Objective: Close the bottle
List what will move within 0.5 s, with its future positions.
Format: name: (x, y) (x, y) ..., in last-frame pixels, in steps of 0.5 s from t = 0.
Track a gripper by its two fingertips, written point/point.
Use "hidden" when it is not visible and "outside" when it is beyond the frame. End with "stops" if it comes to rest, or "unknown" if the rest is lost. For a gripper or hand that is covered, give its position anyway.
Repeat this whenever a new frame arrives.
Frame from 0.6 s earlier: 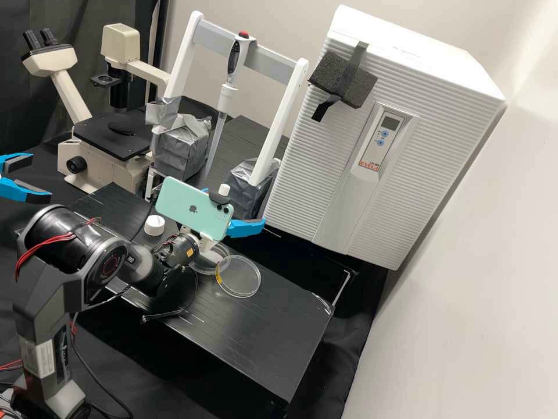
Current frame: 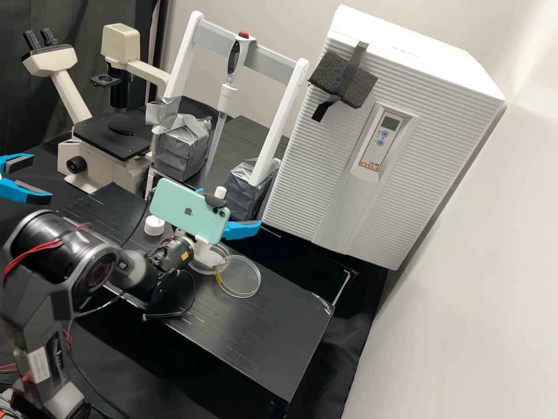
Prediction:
robot's right gripper: (261, 225)/(195, 189) (207, 219)/(125, 190)

